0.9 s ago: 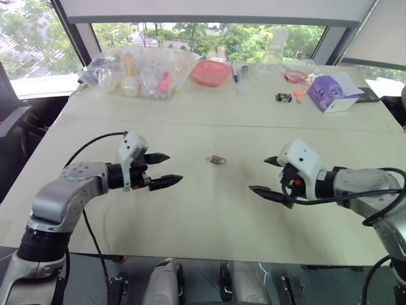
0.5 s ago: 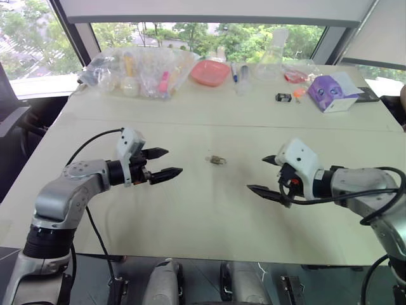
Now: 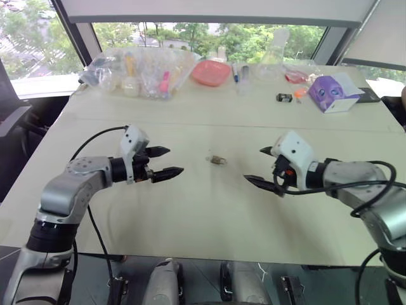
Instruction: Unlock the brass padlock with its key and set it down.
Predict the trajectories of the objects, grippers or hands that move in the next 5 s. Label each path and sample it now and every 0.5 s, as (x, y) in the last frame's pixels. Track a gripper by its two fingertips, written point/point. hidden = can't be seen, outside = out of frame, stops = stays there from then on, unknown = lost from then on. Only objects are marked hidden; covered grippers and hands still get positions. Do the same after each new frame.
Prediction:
brass padlock: (218, 160) (216, 160) (213, 159) (218, 162) (218, 154) (218, 142) (217, 131) (218, 132) (219, 134) (222, 132) (220, 129)
small silver key: (209, 159) (207, 158) (205, 158) (210, 162) (210, 153) (208, 141) (206, 128) (207, 129) (209, 132) (212, 130) (210, 126)
left gripper: (171, 150)/(185, 169) (170, 153)/(180, 176) (168, 152)/(180, 175) (170, 146)/(183, 167) (176, 139)/(189, 156) (184, 132)/(196, 145) (192, 125)/(203, 133) (204, 126)/(208, 131) (209, 130)/(211, 132) (211, 126)/(213, 130) (207, 119)/(211, 128)
right gripper: (259, 151)/(243, 176) (226, 148)/(214, 170) (211, 153)/(205, 165) (214, 158)/(210, 166) (215, 149)/(211, 157) (214, 137)/(211, 145) (213, 125)/(210, 133) (214, 125)/(211, 134) (216, 127)/(213, 136) (218, 125)/(215, 135) (217, 122)/(214, 133)

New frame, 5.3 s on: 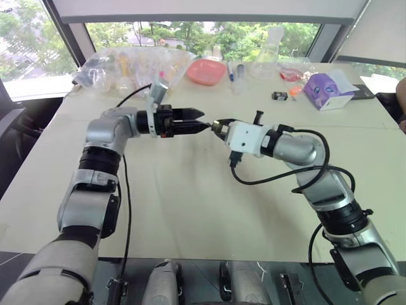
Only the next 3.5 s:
brass padlock: (219, 127) (219, 125) (218, 122) (217, 120) (214, 120) (216, 122) (227, 135) (244, 163)
small silver key: (209, 125) (208, 123) (208, 120) (206, 118) (204, 117) (205, 118) (216, 131) (235, 165)
left gripper: (205, 114)/(210, 126) (210, 120)/(214, 128) (212, 120)/(217, 126) (210, 117)/(215, 123) (209, 117)/(213, 123) (211, 118)/(215, 124) (222, 130)/(226, 135) (240, 159)/(247, 158)
right gripper: (216, 121)/(214, 132) (215, 119)/(213, 131) (215, 115)/(211, 133) (230, 99)/(213, 126) (249, 87)/(221, 112) (255, 104)/(229, 126) (268, 129)/(247, 151) (273, 154)/(256, 174)

